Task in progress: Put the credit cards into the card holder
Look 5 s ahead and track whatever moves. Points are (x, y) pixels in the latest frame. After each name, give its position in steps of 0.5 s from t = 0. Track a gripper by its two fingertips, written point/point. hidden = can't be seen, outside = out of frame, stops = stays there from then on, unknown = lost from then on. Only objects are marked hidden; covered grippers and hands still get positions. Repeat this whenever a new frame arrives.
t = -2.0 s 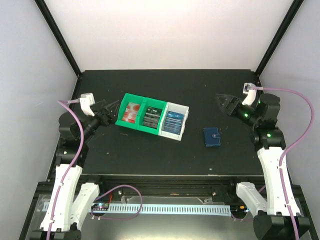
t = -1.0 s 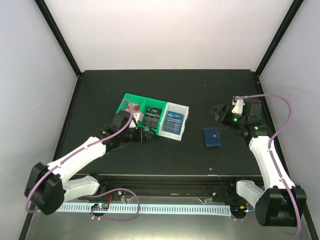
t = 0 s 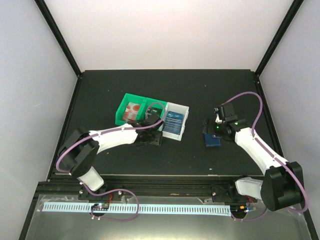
green and white three-compartment bin: (153, 116) (152, 113) (151, 108) stops
blue card holder: (212, 137) (212, 137) (212, 137) (192, 143) (172, 149) (174, 143) (173, 144) (171, 145) stops
robot's left gripper: (148, 138)/(160, 139) (149, 128)/(161, 129) (149, 118)/(160, 119) (144, 127)/(158, 128) (140, 143)/(152, 140) (143, 149)/(156, 146) (149, 152)/(161, 149) (151, 151)/(162, 148) (155, 149)/(165, 146) (160, 148)/(167, 144) (163, 147)/(168, 145)
robot's right gripper: (203, 127)/(218, 130) (204, 136)/(221, 138) (204, 134)/(221, 136) (191, 138)/(204, 138) (165, 147)/(176, 145) (167, 140)/(179, 138) (165, 142)/(178, 139) (166, 141)/(179, 138) (168, 142)/(175, 140) (170, 142)/(173, 141) (170, 143)/(171, 143)

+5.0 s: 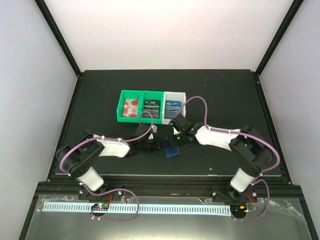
robot's left gripper: (162, 147)/(168, 144) (164, 147)/(166, 146) (164, 147)/(166, 146) (164, 147)/(165, 146) (164, 147)/(166, 145) (163, 146)/(167, 145) (159, 146)/(167, 143) (154, 146)/(166, 144) (159, 145)/(170, 143) (158, 145)/(171, 144) (156, 145)/(169, 145)
robot's right gripper: (170, 143)/(171, 143) (172, 142)/(177, 141) (168, 144)/(176, 141) (172, 143)/(178, 141) (184, 140)/(188, 139) (180, 141)/(183, 140) (181, 143)/(182, 143) (179, 139)/(179, 139) (177, 140)/(178, 140) stops

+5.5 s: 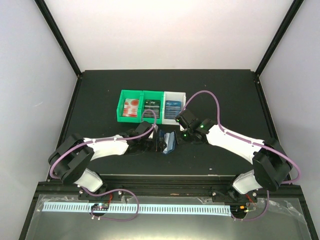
robot's left gripper: (153, 146)/(166, 145) (151, 146)/(163, 146) (152, 146)/(162, 146) (154, 147)/(162, 147) (155, 147)/(162, 147) (155, 147)/(161, 147) (151, 145)/(161, 144) (143, 143)/(153, 140) (145, 141)/(152, 137) (145, 134)/(152, 132) (147, 137)/(155, 135)
robot's right gripper: (178, 138)/(178, 138) (180, 134)/(187, 133) (174, 132)/(178, 131) (171, 128)/(173, 128) (163, 142)/(165, 141) (170, 142)/(174, 140) (164, 143)/(172, 140) (162, 143)/(173, 137) (163, 142)/(174, 136) (163, 138)/(174, 134) (162, 136)/(171, 133)

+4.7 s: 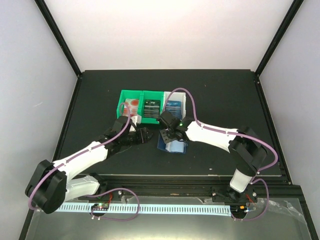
green and white three-compartment bin: (151, 107) (151, 107) (151, 107) (151, 107) (151, 107) (151, 107) (150, 109) (150, 112) (150, 114) (149, 113) (147, 111)
red credit card: (131, 106) (131, 106) (131, 106) (131, 106) (131, 106) (131, 106) (130, 109) (128, 115) (128, 119) stops
robot's left gripper: (147, 136)/(154, 134) (146, 137)/(153, 135) (130, 114)/(142, 111) (118, 105)/(131, 102) (115, 106)/(127, 104) (118, 105)/(122, 104) (114, 123)/(119, 122) (118, 134)/(123, 131) (115, 129)/(127, 125) (129, 120)/(137, 123) (127, 114)/(135, 119)
robot's right gripper: (163, 136)/(172, 133) (159, 137)/(168, 133) (156, 140)/(165, 137) (152, 132)/(161, 130) (162, 118)/(173, 116) (174, 117)/(182, 117) (177, 111)/(181, 111) (172, 98)/(177, 97) (177, 101)/(184, 100) (186, 121)/(192, 122) (180, 112)/(186, 112)

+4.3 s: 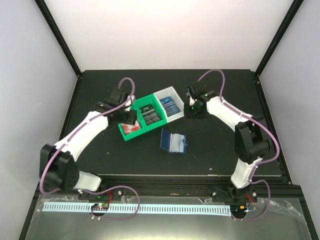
green and white three-compartment bin: (150, 114) (147, 112) (145, 109) (143, 108) (143, 108) (143, 108) (143, 108) stops
robot's left gripper: (126, 117)/(136, 118) (127, 115)/(135, 119) (127, 115)/(134, 120) (124, 115)/(130, 117) (123, 114)/(128, 117) (123, 116)/(127, 118) (122, 116)/(125, 118) (121, 115)/(124, 116) (120, 113)/(124, 115) (119, 112)/(123, 113) (117, 111)/(120, 113)
robot's right gripper: (185, 115)/(192, 115) (182, 116)/(188, 116) (174, 102)/(181, 102) (173, 105)/(180, 105) (173, 107)/(179, 108) stops

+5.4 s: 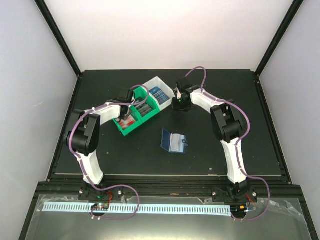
red credit card: (123, 119) (121, 113) (135, 122) (150, 131) (163, 141) (160, 144) (160, 145) (160, 145) (158, 145) (158, 143) (158, 141)
robot's left gripper: (118, 111)/(119, 111) (115, 108)/(116, 108) (137, 108)/(137, 108) (164, 136)/(165, 136) (163, 139)/(164, 140) (160, 143)/(160, 143) (159, 144)/(160, 144) (159, 144)/(160, 144) (159, 144)/(159, 144) (157, 138)/(157, 138) (159, 141)/(159, 141)
robot's right gripper: (172, 109)/(179, 109) (173, 103)/(181, 103) (174, 108)/(184, 110) (184, 142)/(187, 142) (181, 141)/(183, 141) (181, 143)/(183, 143) (180, 148)/(182, 147) (174, 144)/(177, 143) (167, 142)/(170, 142) (162, 140)/(165, 140) (163, 138)/(166, 138)

